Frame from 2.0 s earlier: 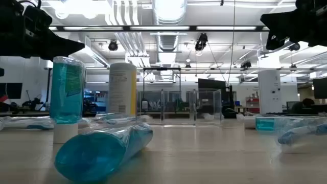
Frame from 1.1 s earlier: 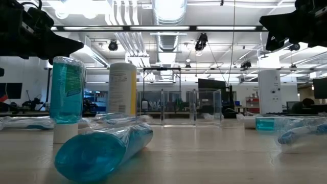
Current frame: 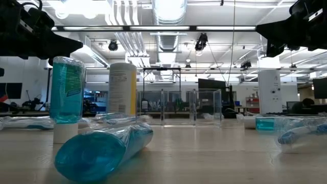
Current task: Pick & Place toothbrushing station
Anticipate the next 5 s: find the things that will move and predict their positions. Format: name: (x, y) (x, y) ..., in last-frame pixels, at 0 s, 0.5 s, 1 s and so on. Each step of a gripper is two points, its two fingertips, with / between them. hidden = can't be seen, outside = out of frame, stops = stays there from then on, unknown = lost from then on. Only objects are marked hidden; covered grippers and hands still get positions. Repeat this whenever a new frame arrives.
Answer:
blue mouthwash bottle with white cap: (67, 98) (67, 98) (67, 98) (67, 98) (67, 98) (67, 98) (67, 98) (67, 98) (67, 98) (73, 88) (100, 42)
robot's left gripper: (82, 54)/(81, 53) (83, 47)/(82, 46) (94, 29)/(94, 29) (90, 34)/(91, 32) (84, 32)/(91, 22) (64, 36)/(85, 16) (69, 60)/(89, 46) (66, 71)/(85, 61) (64, 83)/(81, 78) (77, 82)/(81, 80) (101, 44)/(104, 39)
robot's right gripper: (255, 29)/(255, 29) (255, 29)/(255, 29) (255, 29)/(255, 29) (255, 40)/(255, 40) (255, 40)/(255, 40) (255, 47)/(255, 47) stops

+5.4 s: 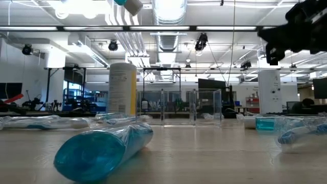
blue mouthwash bottle with white cap: (123, 2) hidden hidden hidden hidden (132, 0) (128, 1) hidden (178, 34) (174, 22) (171, 13)
robot's left gripper: outside outside outside outside outside outside outside outside outside (147, 1)/outside (163, 20)/(166, 16)
robot's right gripper: (258, 32)/(258, 32) (262, 4)/(262, 4) outside outside/(174, 5) outside/(152, 5) outside/(139, 3) outside/(142, 2) outside (187, 33)/(185, 37) (188, 14)/(186, 18) (186, 6)/(184, 11)

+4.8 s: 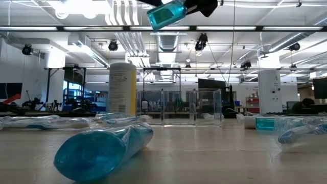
blue mouthwash bottle with white cap: (171, 13) (170, 14) (162, 9) (155, 5) (148, 1) (153, 6) (154, 12) (154, 14) (153, 16) (152, 17) (156, 14)
robot's left gripper: (160, 7)/outside (164, 22)/(166, 20) (165, 21)/(165, 21) (160, 17)/(160, 17) outside (154, 9)/(154, 6) (153, 20)/(153, 18) (152, 22)/(152, 20) (151, 22)/(152, 20) (151, 24)/(151, 22) (151, 24)/(152, 20)
robot's right gripper: (185, 7)/(183, 12) (185, 6)/(183, 11) (185, 0)/(182, 7) outside outside outside outside outside/(166, 6) outside/(162, 11) (163, 1)/(161, 8) outside/(164, 1)

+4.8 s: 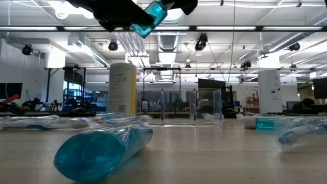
blue mouthwash bottle with white cap: (152, 17) (163, 21) (177, 42) (181, 67) (174, 89) (171, 103) (170, 105) stops
robot's left gripper: (151, 24)/(151, 23) (149, 27)/(150, 19) (127, 22)/(121, 11) (105, 19)/(103, 17) (97, 15)/(95, 13) (92, 12)/(90, 9) (93, 10)/(91, 8) (94, 5)/(92, 3) (95, 1)/outside (93, 5)/(90, 2) (100, 28)/(99, 26)
robot's right gripper: outside/(161, 4) outside/(177, 5) (191, 28)/(190, 31) (180, 54)/(180, 56) (174, 78)/(173, 79) (168, 93)/(168, 94) (169, 90)/(169, 92) (169, 82)/(168, 85) (169, 69)/(168, 73) outside outside

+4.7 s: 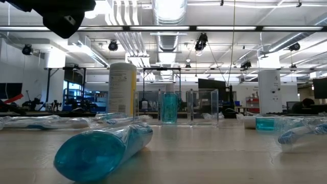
blue mouthwash bottle with white cap: (109, 119) (109, 119) (109, 119) (109, 119) (109, 119) (109, 119) (109, 118) (112, 101) (120, 61) (131, 38) (143, 44)
robot's left gripper: (92, 6)/(90, 3) (117, 59)/(117, 58) (101, 88)/(102, 89) (100, 101)/(98, 106) (103, 109)/(100, 113) (103, 116)/(98, 121) (101, 119)/(99, 121) (101, 102)/(100, 104) (111, 59)/(111, 61) (118, 32)/(118, 34) (125, 48)/(124, 51)
robot's right gripper: outside outside (264, 20)/(264, 20) (266, 28)/(266, 28) (264, 33)/(264, 33) (266, 36)/(265, 36) (266, 37)/(266, 37) (266, 36)/(266, 36) (264, 34)/(264, 34) (255, 18)/(244, 28) (226, 18)/(211, 28)

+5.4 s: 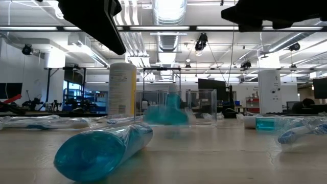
blue mouthwash bottle with white cap: (170, 116) (185, 128) (184, 128) (184, 128) (186, 128) (192, 129) (193, 126) (176, 104) (147, 19) (127, 3) (127, 7)
robot's left gripper: (122, 52)/(122, 52) (119, 48)/(118, 48) (126, 73)/(118, 72) (186, 88)/(168, 100) (176, 118)/(154, 126) (183, 129)/(160, 136) (175, 137)/(169, 140) (164, 106)/(158, 108) (129, 29)/(125, 28) outside (116, 9)/(115, 9)
robot's right gripper: (234, 10)/(221, 16) (233, 20)/(224, 23) (236, 22)/(227, 26) (259, 28)/(246, 33) (268, 35)/(254, 40) (268, 37)/(254, 42) (269, 45)/(257, 48) (265, 30)/(252, 35) (263, 24)/(251, 30) outside outside

